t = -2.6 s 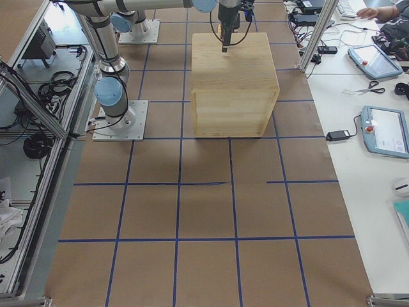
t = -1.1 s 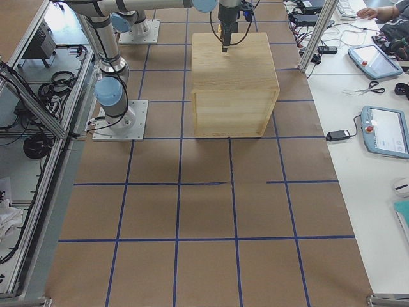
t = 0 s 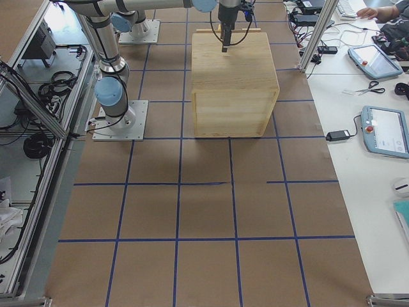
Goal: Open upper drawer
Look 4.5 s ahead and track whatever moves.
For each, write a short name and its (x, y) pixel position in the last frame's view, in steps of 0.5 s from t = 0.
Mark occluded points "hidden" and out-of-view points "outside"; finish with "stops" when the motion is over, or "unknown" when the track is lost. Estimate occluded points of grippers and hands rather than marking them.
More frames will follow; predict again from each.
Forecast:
wooden drawer: (230, 57) (230, 53) (229, 48) (229, 44) (229, 39) stops

